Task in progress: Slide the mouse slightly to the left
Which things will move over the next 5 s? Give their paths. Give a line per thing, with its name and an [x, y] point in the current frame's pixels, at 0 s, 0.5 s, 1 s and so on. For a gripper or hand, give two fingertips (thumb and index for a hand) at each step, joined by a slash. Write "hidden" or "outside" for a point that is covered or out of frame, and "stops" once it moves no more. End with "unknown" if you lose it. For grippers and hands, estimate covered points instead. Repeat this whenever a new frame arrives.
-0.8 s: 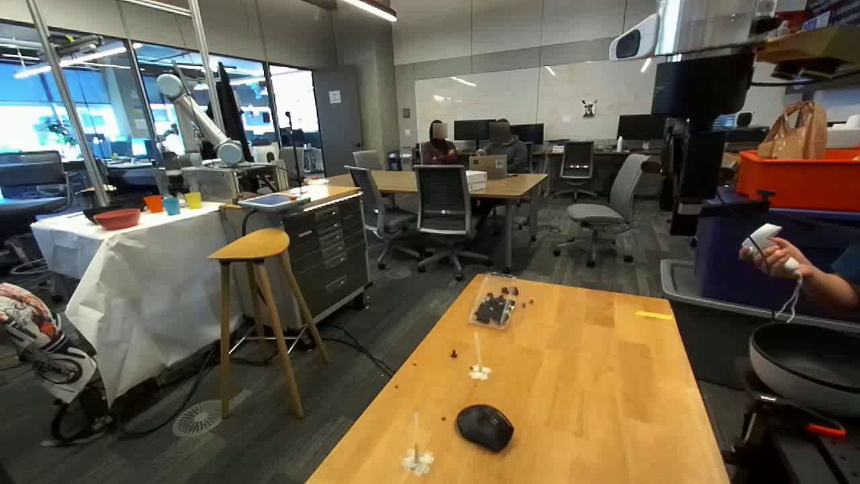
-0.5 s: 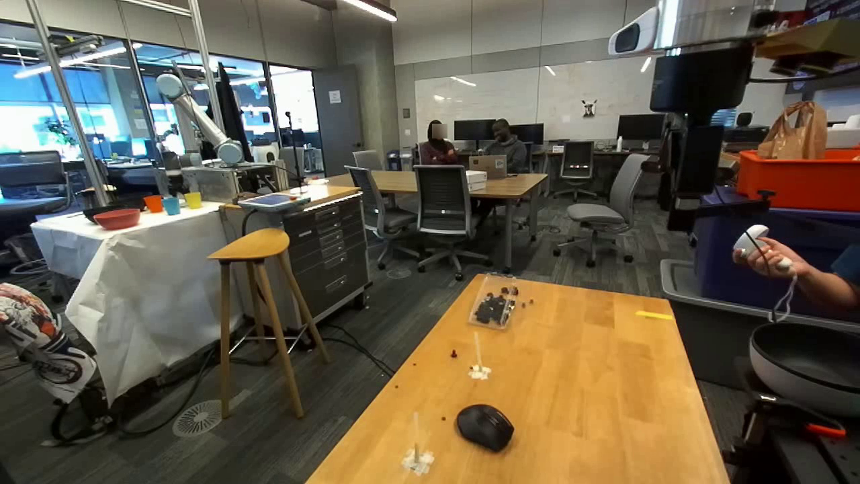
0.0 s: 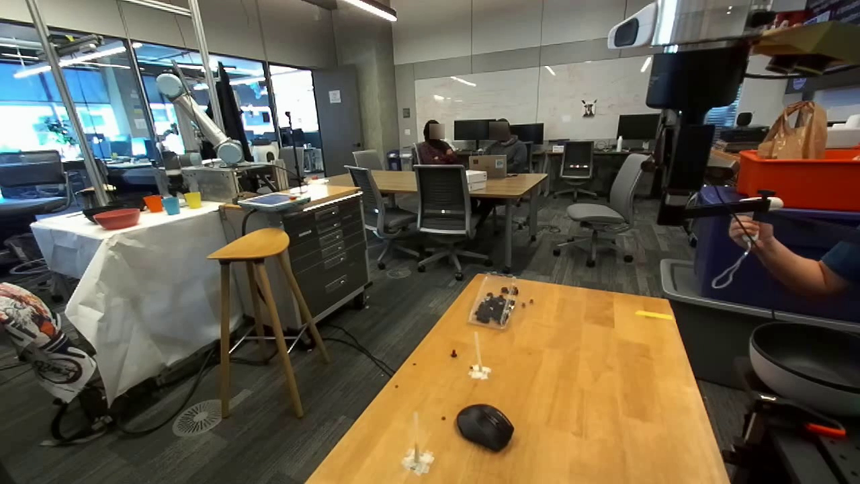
operator's hand: [740, 215]/[731, 223] [718, 235]/[698, 242] [712, 267]/[691, 275] [707, 298]/[685, 307] [695, 319]/[678, 325] [684, 336]/[677, 342] [689, 355]/[682, 360] [692, 368]/[685, 373] [694, 376]/[686, 381] [695, 373]/[687, 379] [708, 327]/[687, 334]
gripper: [659, 196]/[667, 222] [625, 161]/[610, 182] [596, 213]/[588, 221] [569, 284]/[569, 284] [553, 332]/[553, 332] [532, 347]/[532, 347] [520, 377]/[520, 378] [516, 406]/[516, 406] [513, 415]/[513, 415] [507, 418]/[507, 419] [505, 412]/[505, 413]

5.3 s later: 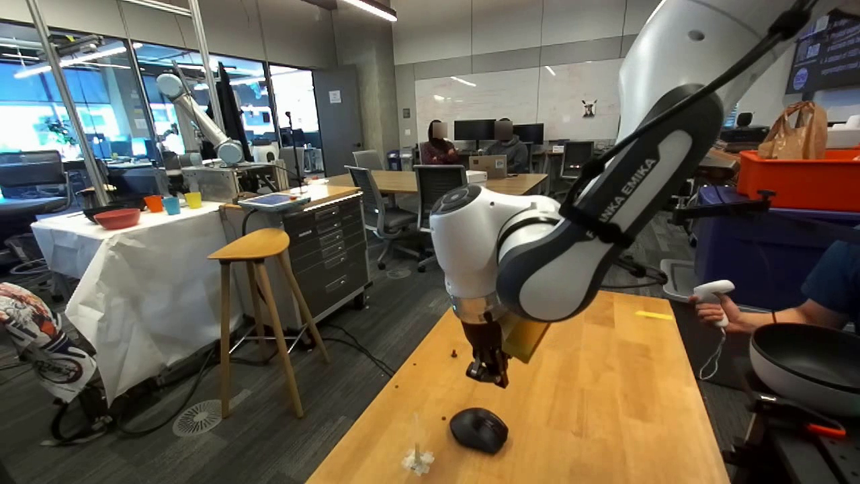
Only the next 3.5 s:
operator's hand: [716, 293]/[692, 300] [726, 262]/[697, 267] [728, 258]/[700, 266] [731, 258]/[700, 264] [724, 246]/[700, 258] [771, 257]/[744, 271] [758, 233]/[738, 241] [746, 215]/[731, 219]
gripper: [502, 384]/[502, 385] [507, 320]/[507, 321] [513, 276]/[513, 276] [514, 282]/[514, 282] [524, 281]/[517, 286] stops

